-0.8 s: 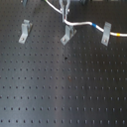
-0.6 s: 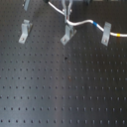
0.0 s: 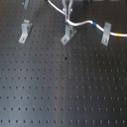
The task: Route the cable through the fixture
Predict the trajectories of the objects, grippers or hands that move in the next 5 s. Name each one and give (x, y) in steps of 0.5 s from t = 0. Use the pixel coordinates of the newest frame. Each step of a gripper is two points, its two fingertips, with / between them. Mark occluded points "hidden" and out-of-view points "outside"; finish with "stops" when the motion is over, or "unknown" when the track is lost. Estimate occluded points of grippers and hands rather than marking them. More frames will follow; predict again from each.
white cable with colored tape bands: (85, 22) (86, 22) (86, 21) (85, 22) (84, 24) (84, 26) (83, 27) (83, 26) (83, 26) (83, 28) (84, 27)
robot gripper: (66, 22)/(69, 22) (70, 22)/(73, 22) (72, 23)/(75, 22) (70, 23)/(73, 21) (66, 23)/(69, 22) (64, 23)/(67, 22) (63, 22)/(66, 22) (64, 22)/(67, 22) (65, 22)/(68, 22) (67, 22)/(70, 22) (69, 22)/(71, 22)

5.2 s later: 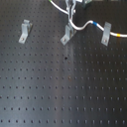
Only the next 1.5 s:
white cable with colored tape bands: (84, 27) (83, 28) (83, 30) (82, 32)

